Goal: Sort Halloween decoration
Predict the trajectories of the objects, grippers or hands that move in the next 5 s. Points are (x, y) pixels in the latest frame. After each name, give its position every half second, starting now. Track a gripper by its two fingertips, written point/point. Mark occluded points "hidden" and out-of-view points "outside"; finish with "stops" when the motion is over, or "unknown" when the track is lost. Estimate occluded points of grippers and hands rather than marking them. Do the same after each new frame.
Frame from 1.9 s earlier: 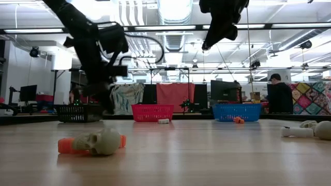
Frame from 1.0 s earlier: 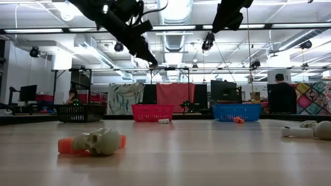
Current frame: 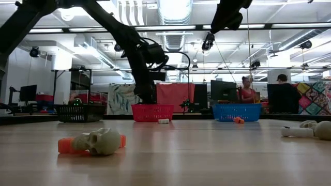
small orange decoration: (238, 120) (238, 120) (238, 120) (238, 120) (238, 120) (238, 120) (238, 120) (238, 120) (239, 120) (236, 119) (193, 91)
robot's left gripper: (151, 106)/(151, 106) (150, 106)/(150, 108) (154, 80)/(155, 79) (149, 47)/(150, 45) (130, 25)/(130, 21) (128, 29)/(128, 24) (128, 29)/(128, 24) (128, 28)/(128, 23) (129, 26)/(129, 21) (130, 29)/(130, 24) (134, 24)/(134, 19)
robot's right gripper: (214, 28)/(213, 31) (212, 27)/(212, 31) (214, 45)/(215, 48) (238, 75)/(239, 78) (298, 85)/(298, 87) (275, 77)/(276, 77) (237, 92)/(241, 92) (235, 114)/(242, 114) (237, 123)/(243, 122) (237, 123)/(238, 123) (190, 92)/(191, 92)

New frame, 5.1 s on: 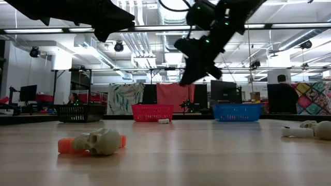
small orange decoration: (183, 84) (201, 88) (234, 96) (238, 101) hidden hidden hidden hidden hidden hidden hidden
robot's left gripper: (134, 24)/(134, 19) (134, 24)/(134, 19) (133, 25)/(134, 21) (133, 25)/(133, 21) (134, 34)/(134, 29) (148, 58)/(149, 55) (159, 92)/(161, 91) (163, 111)/(166, 112) (160, 115)/(165, 117) (161, 116)/(166, 118) (159, 120)/(164, 122)
robot's right gripper: (183, 86)/(184, 86) (196, 90)/(197, 90) (240, 100)/(241, 99) (238, 104)/(240, 103) (231, 88)/(233, 87) (209, 60)/(211, 60) (204, 61)/(207, 62) (207, 65)/(210, 66) stops

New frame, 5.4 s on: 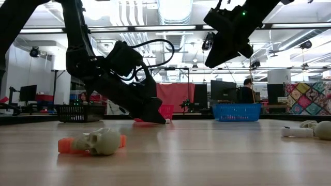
small white decoration: (165, 121) (165, 121) (163, 103) (133, 66) (90, 60) (82, 89) (77, 106) hidden hidden hidden hidden
robot's left gripper: (158, 121)/(162, 122) (160, 123)/(160, 123) (162, 112)/(162, 112) (134, 57)/(134, 57) (88, 58)/(88, 58) (79, 93)/(79, 93) (73, 101)/(76, 104) (99, 82)/(102, 83) (133, 63)/(134, 62) (155, 85)/(157, 86) (162, 106)/(164, 108)
robot's right gripper: (207, 66)/(210, 67) (208, 64)/(210, 65) (208, 62)/(211, 64) (195, 48)/(198, 51) (197, 50)/(199, 53) (197, 51)/(199, 53) (197, 52)/(199, 54) (198, 50)/(200, 54) (223, 67)/(225, 69) (231, 71)/(232, 73) (228, 71)/(229, 72)

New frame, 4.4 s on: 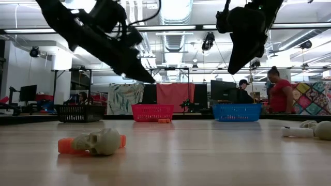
small orange decoration: (164, 121) (164, 121) (164, 121) (164, 121) (164, 121) (166, 121) (169, 110) (165, 67) (162, 34) (164, 19) (165, 4)
robot's left gripper: (151, 81)/(153, 81) (160, 103)/(162, 105) (160, 110)/(164, 114) (162, 119)/(166, 123) (161, 120)/(165, 123) (162, 122)/(162, 123) (165, 115)/(165, 115) (170, 68)/(170, 68) (151, 19)/(151, 19) (158, 8)/(158, 8) (162, 2)/(162, 2)
robot's right gripper: (231, 71)/(232, 73) (229, 71)/(230, 72) (228, 71)/(229, 72) (227, 70)/(228, 72) (225, 70)/(227, 71) (224, 69)/(225, 70) (222, 68)/(223, 69) (191, 46)/(191, 47) outside outside outside

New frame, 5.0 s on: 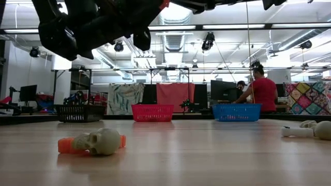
small orange decoration: (165, 4) (182, 25) (199, 47) (216, 69) hidden hidden hidden hidden hidden hidden hidden
robot's left gripper: (162, 2)/(162, 2) (162, 3)/(161, 2) (166, 29)/(162, 21) (167, 44)/(163, 35) (167, 44)/(163, 35) (167, 44)/(163, 35) (168, 45)/(164, 37) (168, 48)/(165, 39) (168, 54)/(166, 46) (150, 80)/(151, 77) (128, 86)/(129, 88)
robot's right gripper: outside outside (170, 18)/(170, 18) (214, 68)/(214, 68) (232, 101)/(232, 101) (238, 115)/(239, 114) (237, 115)/(239, 115) (234, 106)/(236, 106) (222, 87)/(224, 88) (211, 68)/(213, 70) (235, 72)/(237, 76)

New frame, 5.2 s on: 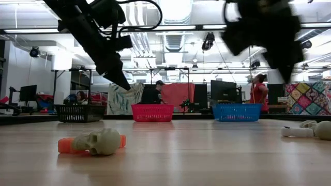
small gray skull: (309, 127) (309, 127) (309, 127) (309, 127) (309, 127) (309, 127) (310, 127) (306, 122) (273, 107) (212, 87) (168, 74)
robot's left gripper: (127, 86)/(128, 88) (127, 86)/(128, 88) (127, 86)/(128, 89) (127, 86)/(128, 89) (127, 86)/(128, 89) (127, 86)/(128, 89) (127, 86)/(128, 89) (128, 86)/(129, 88) (130, 81)/(131, 83) (129, 58)/(130, 57) (126, 24)/(125, 17)
robot's right gripper: (281, 74)/(283, 78) outside (324, 79)/(329, 81) (302, 93)/(314, 95) (303, 100)/(319, 101) (310, 117)/(326, 115) (319, 133)/outside (323, 134)/(328, 133) (272, 103)/(275, 103) (204, 90)/(206, 91) (160, 71)/(161, 72)

